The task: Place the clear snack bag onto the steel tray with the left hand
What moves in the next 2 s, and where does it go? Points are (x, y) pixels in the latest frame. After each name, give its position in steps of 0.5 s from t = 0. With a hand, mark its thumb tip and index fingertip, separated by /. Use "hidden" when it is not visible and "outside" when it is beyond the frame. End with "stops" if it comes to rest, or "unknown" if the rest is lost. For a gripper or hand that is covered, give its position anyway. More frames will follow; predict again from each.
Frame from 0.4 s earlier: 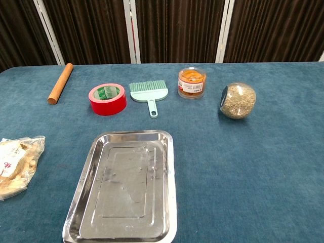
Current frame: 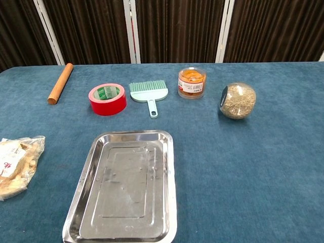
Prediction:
clear snack bag: (16, 166) (16, 165) (19, 159) (59, 116) (110, 178)
left hand: outside outside (14, 172)/(21, 132) (53, 133)/(61, 83) (51, 141)/(72, 72)

